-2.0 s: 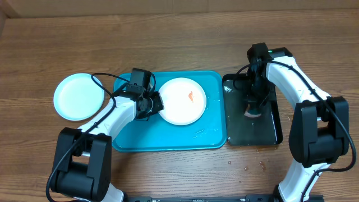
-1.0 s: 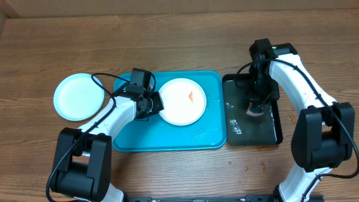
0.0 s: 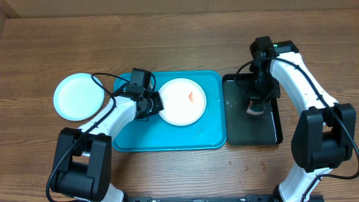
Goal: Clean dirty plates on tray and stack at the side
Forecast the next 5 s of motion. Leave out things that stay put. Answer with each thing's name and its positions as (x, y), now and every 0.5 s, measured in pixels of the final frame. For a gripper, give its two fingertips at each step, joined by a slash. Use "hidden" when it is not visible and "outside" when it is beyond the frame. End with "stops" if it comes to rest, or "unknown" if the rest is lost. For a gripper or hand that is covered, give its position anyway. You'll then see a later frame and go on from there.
white plate: (182, 102) (182, 102) (184, 104) (186, 105) (187, 106) stops
green sponge: (256, 107) (254, 99) (222, 97) (211, 99) (207, 102) (203, 104) (192, 112) (198, 98) (235, 103) (256, 105) (256, 104)
robot's left gripper: (157, 107)/(157, 107) (157, 107)/(157, 107) (158, 109)/(158, 109) (163, 111)/(163, 111) (163, 111)/(164, 111) (164, 111)/(164, 111) (163, 111)/(163, 111) (163, 111)/(163, 111) (163, 111)/(163, 111) (163, 111)/(164, 111) (160, 112)/(164, 111)
robot's right gripper: (256, 103)/(256, 103) (256, 96)/(256, 96) (219, 91)/(219, 91) (202, 96)/(202, 96) (204, 99)/(204, 99) (203, 102)/(203, 102) (188, 112)/(188, 112) (196, 100)/(196, 100) (251, 99)/(252, 99) (253, 103)/(263, 103) (262, 86)/(276, 88)

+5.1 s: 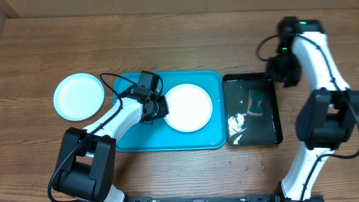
white plate: (188, 108) (186, 108) (185, 98) (201, 77) (233, 86) (257, 90) (263, 85) (248, 85) (193, 73) (114, 75) (91, 83)
robot's left gripper: (160, 112)/(164, 111) (161, 112)/(162, 112) (160, 99)/(160, 99) (175, 78)/(175, 77) (208, 88)/(209, 88) (238, 84)/(238, 84) (249, 79)/(249, 79) (229, 80)/(229, 80) (165, 75)/(165, 75) (87, 86)/(87, 86) (46, 107)/(46, 107)
robot's right gripper: (271, 84)/(288, 88) (300, 72)/(326, 85) (305, 62)/(330, 75) stops

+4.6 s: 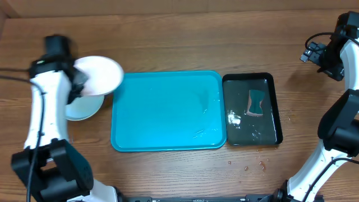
white plate: (97, 76) (90, 85) (83, 94) (80, 97) stops
robot's left gripper: (71, 93)/(71, 93) (49, 108)/(49, 108) (60, 109)/(62, 107) (64, 109)/(78, 93) (78, 103)/(95, 84) stops
robot's right gripper: (305, 62)/(330, 75) (305, 62)/(330, 75) (305, 62)/(330, 75) (305, 62)/(330, 75) (305, 62)/(330, 75) (305, 62)/(330, 75) (305, 62)/(330, 75) (306, 53)/(332, 66) (275, 28)/(313, 33) (295, 73)/(339, 68) (308, 83)/(350, 77)

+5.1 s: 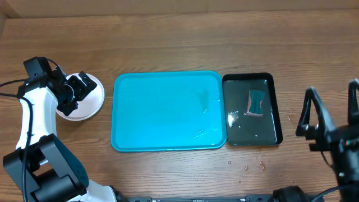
robot's left gripper: (78, 103)/(96, 84) (79, 102)/(96, 84) (79, 102)/(96, 84) (79, 102)/(96, 84) (79, 102)/(96, 84) (81, 98)/(100, 80) (89, 76)/(118, 67) (97, 122)/(126, 118) (82, 109)/(116, 113) (97, 116)/(124, 113) (98, 119)/(127, 118)
robot's right gripper: (310, 88)/(351, 81) (280, 115)/(312, 105) (262, 113)/(288, 112) stops

